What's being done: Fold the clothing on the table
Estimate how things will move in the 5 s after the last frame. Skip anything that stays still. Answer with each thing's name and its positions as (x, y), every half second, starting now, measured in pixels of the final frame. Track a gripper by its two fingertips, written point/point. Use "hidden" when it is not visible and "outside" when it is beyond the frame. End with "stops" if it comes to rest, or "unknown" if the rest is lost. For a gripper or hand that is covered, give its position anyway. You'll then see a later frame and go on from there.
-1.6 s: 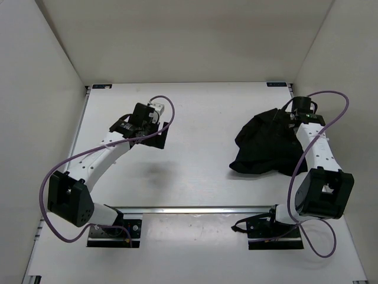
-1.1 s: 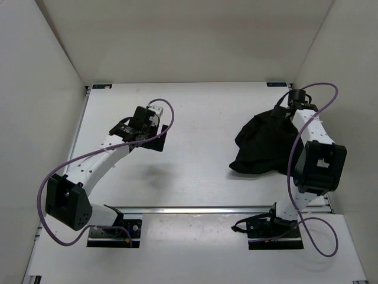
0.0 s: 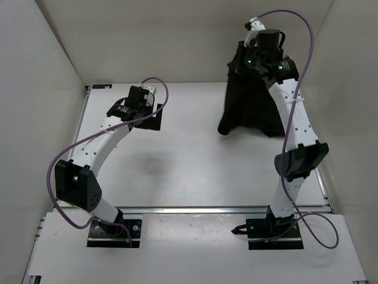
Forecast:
black pleated skirt: (251, 99) (224, 117) (198, 135) (175, 150) (175, 148) (176, 143) (175, 138) stops
robot's left gripper: (137, 123)/(158, 126) (128, 114)/(149, 114) (143, 129)/(163, 131) (143, 153)/(148, 152) (146, 159)/(146, 159) (150, 162)/(150, 162) (150, 159)/(153, 159) (154, 163)/(171, 161) (161, 185)/(175, 178) (163, 184)/(174, 177) (169, 183)/(170, 182)
robot's right gripper: (232, 64)/(232, 64) (226, 138)/(227, 138) (237, 143)/(247, 144) (189, 127)/(200, 120) (184, 137)/(185, 136) (196, 109)/(196, 109) (230, 113)/(243, 112) (225, 140)/(237, 139) (225, 148)/(234, 147) (223, 143)/(229, 143) (225, 144)/(225, 144)

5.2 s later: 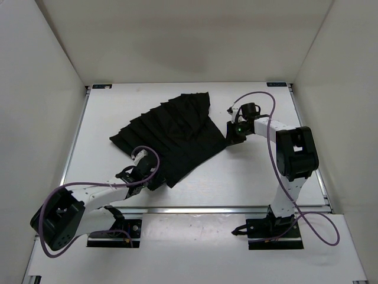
black pleated skirt: (173, 137) (193, 134) (196, 136) (196, 137) (196, 136) (193, 133) (189, 129) (192, 133) (198, 127) (197, 81) (191, 105)
robot's left gripper: (167, 181)/(167, 181) (161, 158)/(161, 158) (153, 169)/(166, 165) (153, 175)/(165, 170) (161, 172)/(162, 172) (162, 119)/(162, 119) (165, 120)/(165, 120) (155, 84)/(155, 84) (165, 93)/(165, 93) (155, 87)/(155, 87) (143, 96)/(143, 96)
robot's right gripper: (225, 145)/(225, 145) (230, 157)/(230, 157) (227, 168)/(239, 168) (229, 172)/(237, 173) (232, 172)/(232, 172) (232, 121)/(233, 121) (240, 127)/(240, 127) (257, 82)/(257, 82) (228, 98)/(228, 98) (240, 92)/(240, 92) (235, 103)/(235, 103)

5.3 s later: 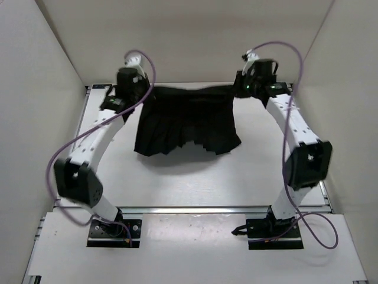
black pleated skirt: (188, 120) (194, 125) (198, 120) (188, 122) (178, 123) (200, 137) (211, 138) (209, 127) (208, 124) (208, 124) (205, 135)
robot's left gripper: (154, 91)/(154, 91) (161, 67)/(161, 67) (162, 137)/(162, 137) (152, 126)/(152, 126) (150, 122)/(150, 122) (176, 133)/(176, 133) (161, 135)/(161, 135) (162, 111)/(177, 109) (167, 116)/(169, 116) (178, 133)/(178, 133) (174, 141)/(174, 141)
robot's right gripper: (229, 92)/(229, 92) (233, 69)/(233, 69) (233, 136)/(233, 136) (226, 121)/(226, 121) (217, 100)/(217, 100) (245, 132)/(245, 132) (239, 141)/(239, 141) (233, 109)/(239, 110) (239, 113)/(239, 113) (235, 129)/(235, 129) (232, 141)/(232, 141)

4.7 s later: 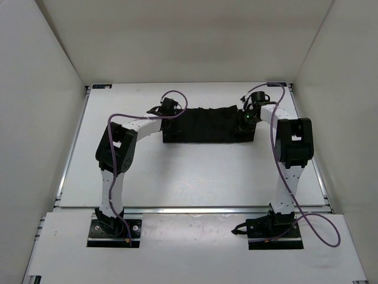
black pleated skirt: (208, 125) (203, 141) (198, 154) (198, 154) (199, 155) (199, 148) (195, 141) (188, 142) (187, 142) stops
robot's left gripper: (177, 133)/(177, 133) (170, 154)/(170, 154) (154, 155)/(169, 154) (145, 162)/(158, 160) (148, 163)/(158, 162) (156, 165)/(160, 164) (167, 158)/(171, 158) (172, 155)/(176, 155) (171, 155)/(175, 154) (151, 145)/(161, 142) (173, 147)/(173, 147)
robot's right gripper: (235, 133)/(235, 133) (230, 152)/(230, 152) (226, 153)/(241, 155) (238, 158)/(252, 159) (240, 161)/(248, 161) (243, 154)/(244, 154) (209, 130)/(209, 130) (184, 143)/(184, 143) (170, 149)/(174, 148) (193, 119)/(193, 119) (199, 143)/(199, 143)

